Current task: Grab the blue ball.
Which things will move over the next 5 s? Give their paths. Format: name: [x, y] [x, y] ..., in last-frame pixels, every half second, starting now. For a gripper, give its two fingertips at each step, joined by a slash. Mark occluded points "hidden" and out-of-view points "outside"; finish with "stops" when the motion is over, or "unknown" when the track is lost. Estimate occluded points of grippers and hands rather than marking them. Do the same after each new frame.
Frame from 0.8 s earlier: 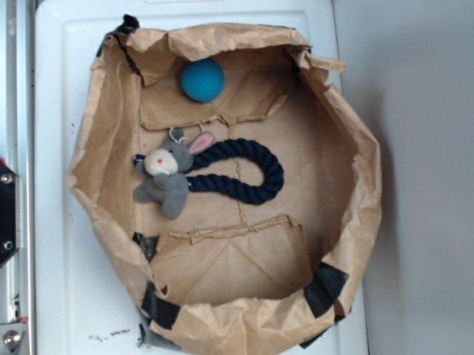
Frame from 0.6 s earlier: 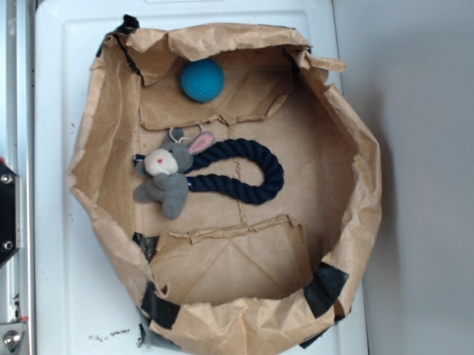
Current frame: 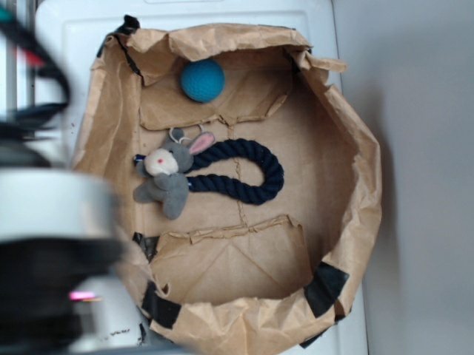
black robot gripper: outside [172, 216]/[213, 198] [180, 170]/[220, 152] [192, 134]/[229, 114] [219, 140]/[244, 108] [233, 139]/[246, 98] [207, 118]/[218, 78] [203, 116]/[214, 75] [200, 115]/[211, 74] [195, 105]/[206, 64] [193, 101]/[205, 59]

